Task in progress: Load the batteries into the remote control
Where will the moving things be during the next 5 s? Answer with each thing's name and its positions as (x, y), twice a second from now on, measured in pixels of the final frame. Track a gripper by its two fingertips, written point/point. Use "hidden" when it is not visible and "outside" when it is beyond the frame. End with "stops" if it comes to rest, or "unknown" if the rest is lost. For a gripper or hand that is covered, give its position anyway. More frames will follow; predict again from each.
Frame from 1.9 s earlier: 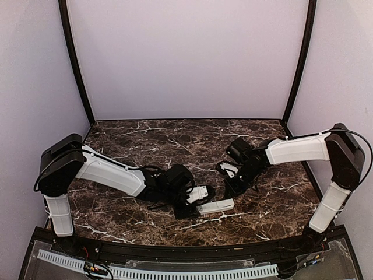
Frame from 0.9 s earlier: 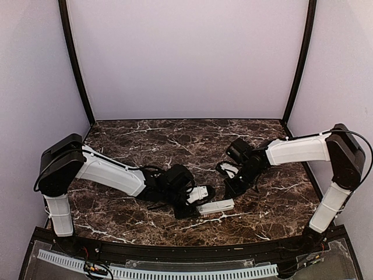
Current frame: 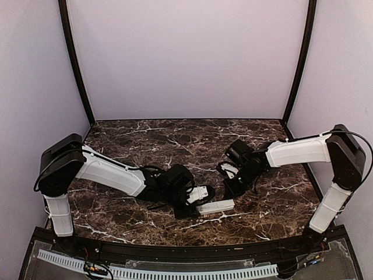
robot's right gripper: (225, 198)/(225, 198) (227, 196)/(227, 196) (242, 194)/(242, 194) (243, 203)/(243, 203) (234, 205)/(234, 205) (234, 206)/(234, 205) (241, 200)/(241, 200) (227, 191)/(227, 191) (224, 203)/(224, 203) (224, 189)/(224, 189) (225, 202)/(225, 201)

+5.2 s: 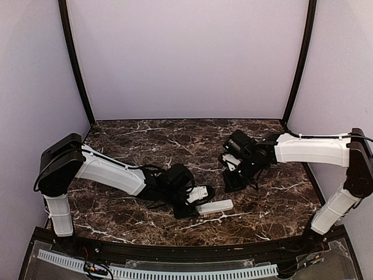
white remote control: (212, 207) (213, 207) (213, 207) (213, 207) (212, 207) (212, 208) (212, 208) (212, 208) (212, 208) (212, 208) (204, 178)
robot's left gripper: (195, 208)/(196, 216) (195, 208)/(196, 216) (195, 208)/(196, 216) (195, 208)/(196, 216) (195, 208)/(196, 216) (195, 208)/(196, 216) (195, 208)/(196, 216) (183, 202)/(187, 225) (152, 154)/(169, 172) (145, 156)/(164, 172) (145, 149)/(163, 166)
robot's right gripper: (226, 191)/(226, 191) (224, 202)/(224, 201) (232, 188)/(232, 188) (242, 201)/(242, 201) (239, 202)/(239, 202) (232, 204)/(232, 203) (236, 200)/(242, 199) (221, 184)/(231, 172) (206, 215)/(205, 198) (201, 214)/(200, 207) (193, 193)/(193, 186)

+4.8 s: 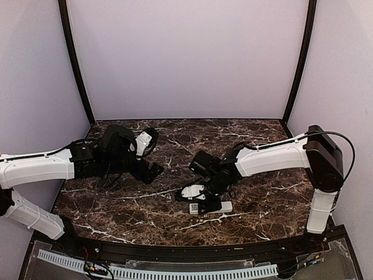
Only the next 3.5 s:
white remote control: (211, 208) (196, 142) (191, 111) (190, 114) (181, 116) (162, 157) (156, 179) (157, 182)
robot's left gripper: (144, 154)/(163, 169) (157, 143)/(169, 162) (179, 117)/(184, 135) (192, 117)/(196, 125) (191, 119)/(194, 124) (158, 164)/(166, 164) (152, 188)/(160, 188) (146, 187)/(168, 186)
robot's right gripper: (200, 213)/(199, 206) (185, 137)/(186, 130) (185, 98)/(185, 93) (186, 99)/(186, 96) (186, 102)/(187, 96) (207, 120)/(228, 118) (215, 144)/(237, 139) (219, 146)/(241, 141)

